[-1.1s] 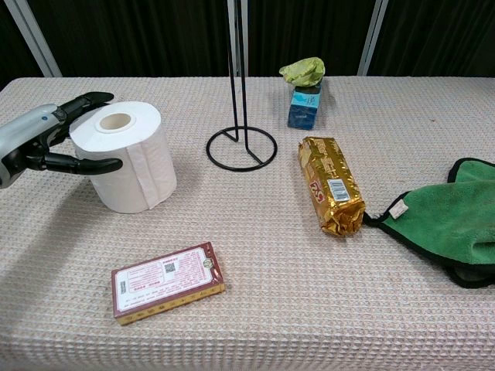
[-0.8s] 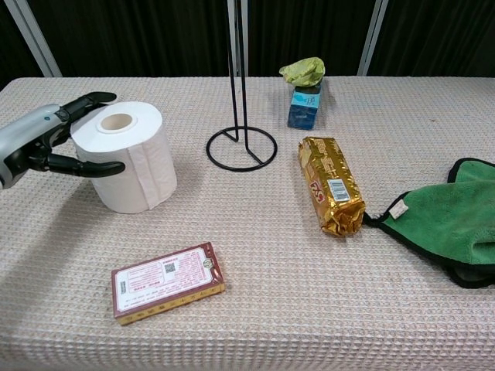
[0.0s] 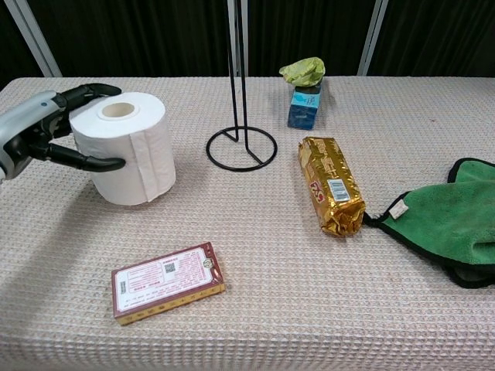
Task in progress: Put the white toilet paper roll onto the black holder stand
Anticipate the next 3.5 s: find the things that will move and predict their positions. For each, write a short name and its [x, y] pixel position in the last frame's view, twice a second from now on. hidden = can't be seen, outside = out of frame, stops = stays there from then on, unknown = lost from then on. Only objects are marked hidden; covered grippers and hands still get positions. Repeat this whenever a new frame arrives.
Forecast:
white toilet paper roll: [125, 148] hidden hidden hidden [230, 0] [228, 1] [231, 14] [246, 93]

